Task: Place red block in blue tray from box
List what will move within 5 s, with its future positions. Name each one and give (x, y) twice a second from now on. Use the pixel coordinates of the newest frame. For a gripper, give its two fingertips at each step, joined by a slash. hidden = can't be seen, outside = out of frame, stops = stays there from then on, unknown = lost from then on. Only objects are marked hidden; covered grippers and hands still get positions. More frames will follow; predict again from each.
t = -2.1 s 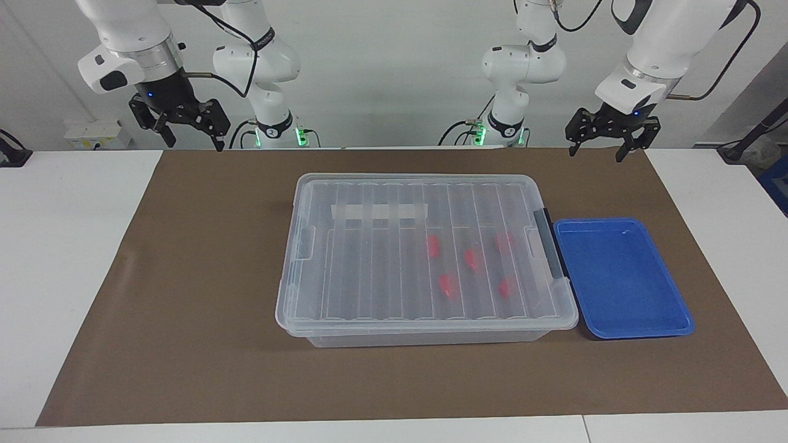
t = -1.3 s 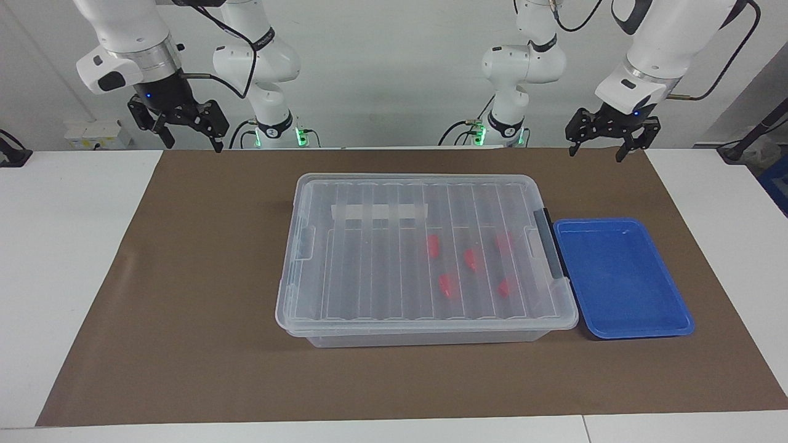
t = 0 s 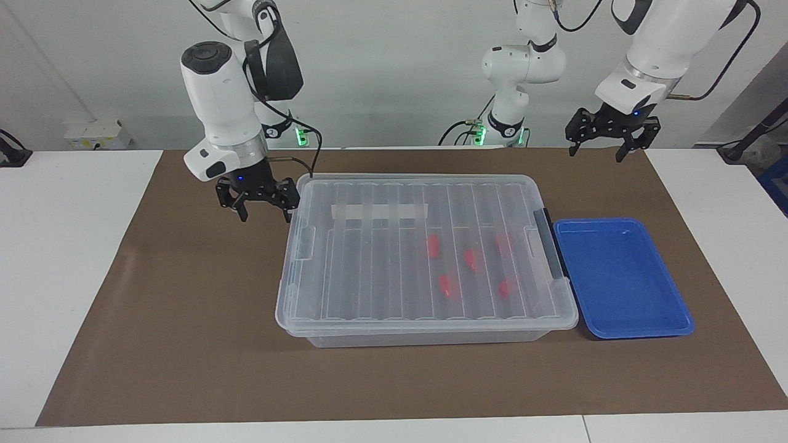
clear plastic box lid: (422, 250) (422, 250) (422, 250) (413, 249) (382, 249) (349, 249) (325, 249) (318, 249) stops
robot's left gripper: (574, 153)/(618, 158) (575, 153)/(618, 158) (575, 153)/(618, 158) (575, 153)/(618, 158) (575, 155)/(618, 157) (548, 176)/(584, 168) (489, 200)/(524, 192) (472, 237)/(504, 228) (461, 249)/(490, 239) (456, 260)/(482, 249) (461, 262)/(475, 257)
robot's right gripper: (247, 219)/(288, 220) (260, 232)/(299, 233) (262, 231)/(301, 231) (253, 231)/(292, 230) (222, 236)/(262, 231) (193, 240)/(234, 230) (169, 241)/(210, 228) (163, 240)/(204, 227) (178, 214)/(221, 212) (191, 178)/(232, 184) (180, 157)/(225, 163)

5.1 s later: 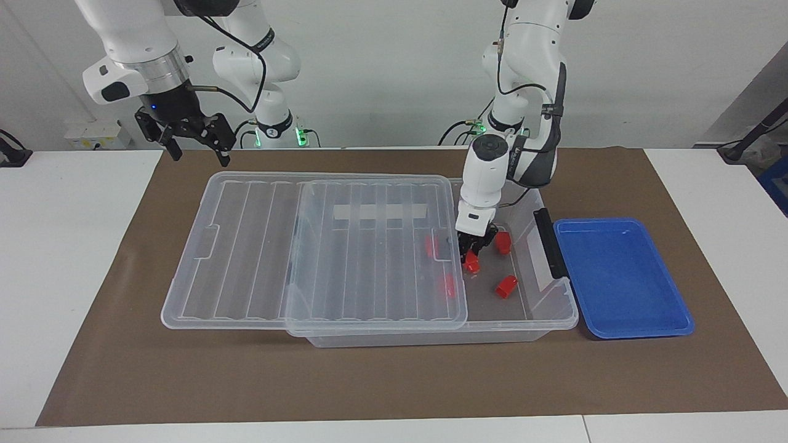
clear plastic box lid: (318, 249) (318, 249) (318, 249) (318, 249) (318, 249) (318, 249) (318, 249) (323, 249) (337, 249) (359, 249) (391, 249)
red block: (472, 262) (477, 255) (506, 225) (557, 231) (609, 237) (621, 246) (609, 258) (609, 267) stops
robot's left gripper: (462, 262)/(474, 258) (468, 257)/(478, 252) (497, 222)/(509, 217) (589, 201)/(604, 199) (618, 226)/(632, 226) (613, 241)/(626, 241) (600, 256)/(612, 257) (602, 264)/(617, 264) (603, 249)/(638, 250) (625, 178)/(669, 180) (611, 153)/(657, 157)
robot's right gripper: (180, 157)/(224, 163) (182, 155)/(225, 162) (180, 155)/(224, 161) (180, 155)/(224, 161) (163, 155)/(204, 163) (151, 188)/(166, 191) (153, 217)/(153, 217) (168, 235)/(169, 235) (191, 244)/(191, 244) (225, 243)/(225, 244) (257, 240)/(257, 240)

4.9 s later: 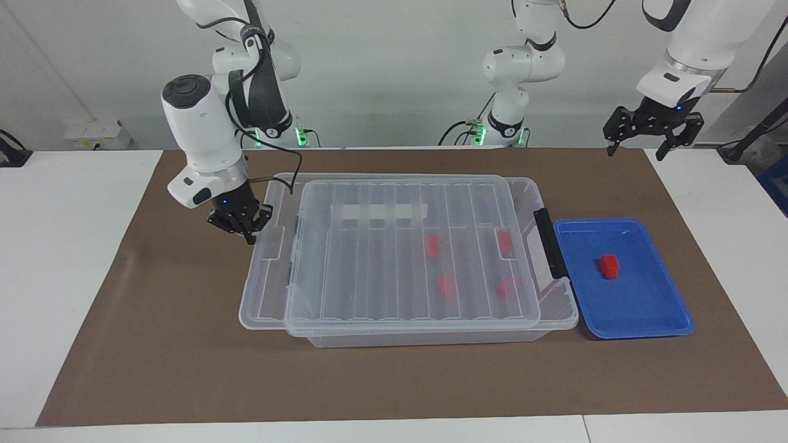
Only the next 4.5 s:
clear plastic box lid: (387, 249) (408, 249) (417, 249) stops
robot's left gripper: (613, 153)/(659, 156) (592, 154)/(638, 160) (603, 153)/(650, 158) (605, 157)/(652, 163) (598, 167)/(643, 173) (595, 173)/(640, 179) (594, 163)/(639, 169) (598, 158)/(643, 164) stops
robot's right gripper: (252, 241)/(252, 241) (270, 239)/(271, 239) (280, 238)/(280, 238) (266, 235)/(266, 235) (212, 209)/(231, 210) (175, 169)/(219, 173) (168, 152)/(214, 157) (172, 147)/(218, 152) (178, 150)/(223, 154) (179, 150)/(224, 154)

